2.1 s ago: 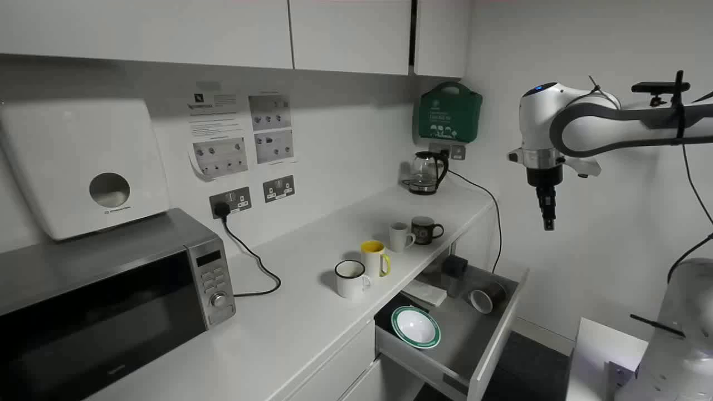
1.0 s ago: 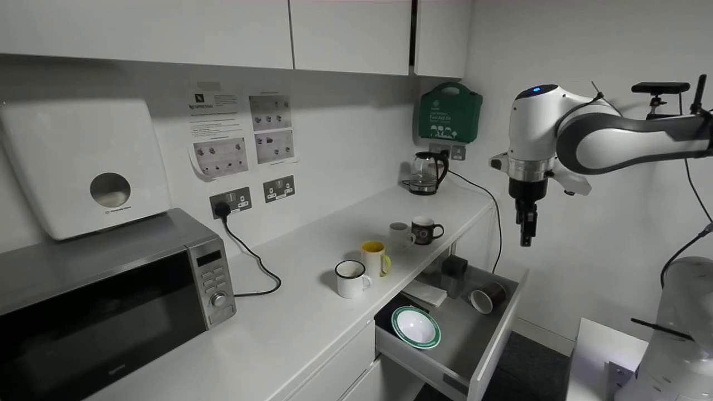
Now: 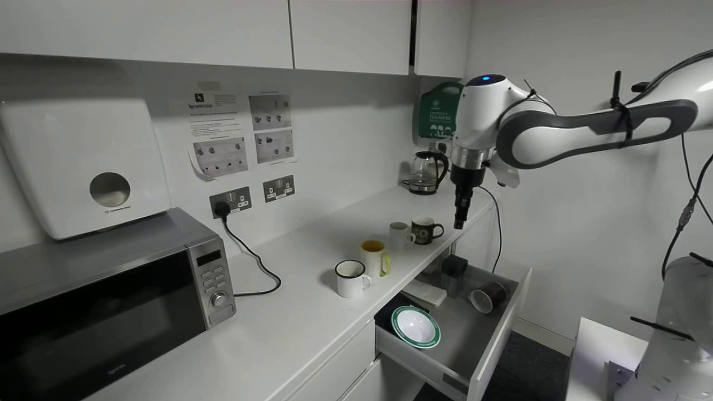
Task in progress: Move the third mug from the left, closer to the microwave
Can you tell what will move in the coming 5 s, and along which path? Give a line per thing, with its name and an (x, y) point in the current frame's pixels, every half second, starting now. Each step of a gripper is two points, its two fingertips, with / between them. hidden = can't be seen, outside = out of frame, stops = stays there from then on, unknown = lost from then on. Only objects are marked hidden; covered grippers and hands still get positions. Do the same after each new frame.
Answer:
gripper: (458, 207)/(457, 227) (438, 192)/(433, 208) (423, 195)/(419, 210) (415, 203)/(411, 218) (413, 205)/(409, 220) (403, 215)/(399, 231) (403, 215)/(397, 230) (403, 213)/(398, 226) (401, 223)/(395, 233) (398, 226)/(391, 236) (396, 231)/(390, 241)

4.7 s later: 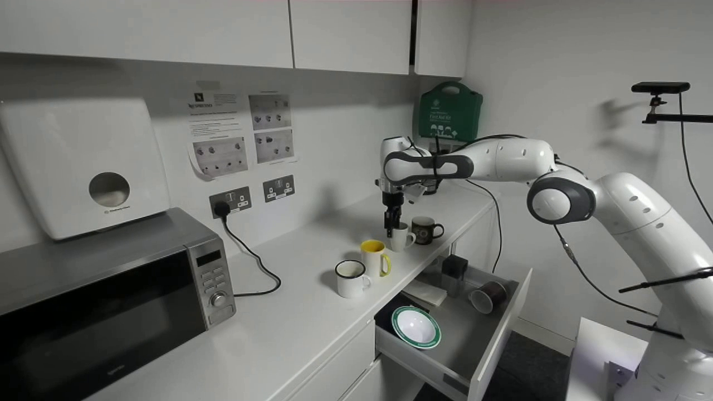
plain white tapered mug: (400, 236) (400, 236) (399, 237) (398, 239) (395, 231) (392, 222) (387, 213) (382, 208) (377, 206) stops
gripper: (397, 228)/(391, 238) (395, 234)/(390, 243) (395, 238)/(393, 241) (395, 238)/(394, 238) (392, 232)/(392, 233) (388, 216)/(388, 217) (382, 209)/(382, 210) (381, 206)/(381, 208) (375, 205)/(375, 206) stops

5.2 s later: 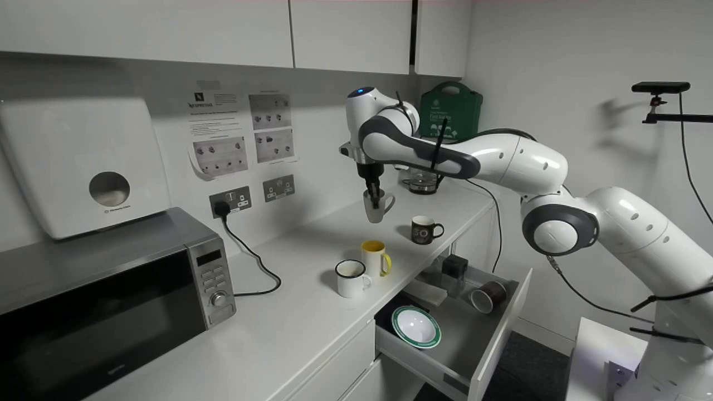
plain white tapered mug: (378, 206) (389, 209) (387, 210) (382, 215) (377, 221) (372, 227) (372, 226) (372, 227) (366, 234) (355, 241) (342, 250)
gripper: (376, 207)/(376, 208) (388, 210)/(389, 211) (387, 210)/(388, 212) (383, 214)/(384, 216) (380, 220)/(381, 221) (376, 227)/(378, 228) (377, 223)/(378, 224) (377, 223)/(378, 224) (373, 234)/(375, 235) (359, 239)/(360, 241) (346, 245)/(348, 246)

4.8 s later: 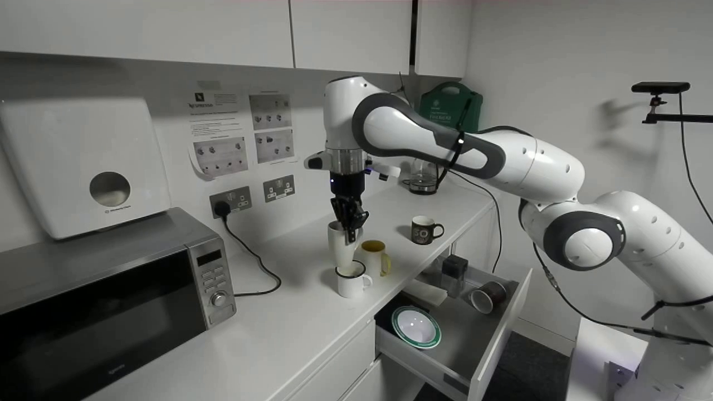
plain white tapered mug: (344, 244) (339, 258) (337, 266) (334, 274) (334, 281) (335, 287) (335, 291) (322, 285) (312, 278) (315, 281) (320, 288)
gripper: (349, 241)/(351, 242) (345, 255)/(347, 256) (344, 265)/(345, 266) (339, 271)/(341, 272) (341, 280)/(343, 282) (342, 285)/(344, 286) (343, 290)/(344, 292) (326, 284)/(328, 286) (316, 276)/(317, 278) (320, 281)/(321, 283) (326, 289)/(327, 291)

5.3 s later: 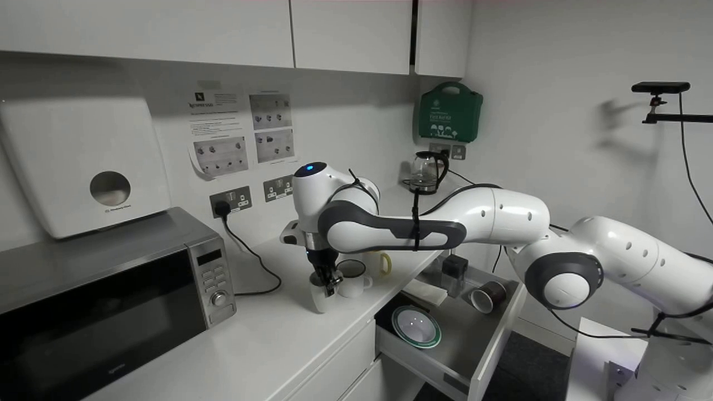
gripper: (329, 292)/(330, 294) (329, 296)/(331, 298) (327, 301)/(329, 303) (327, 303)/(328, 304) (329, 303)/(331, 304) (325, 296)/(336, 306) (321, 281)/(339, 298) (324, 256)/(340, 274) (337, 231)/(348, 246) (359, 232)/(367, 242) (367, 234)/(371, 245)

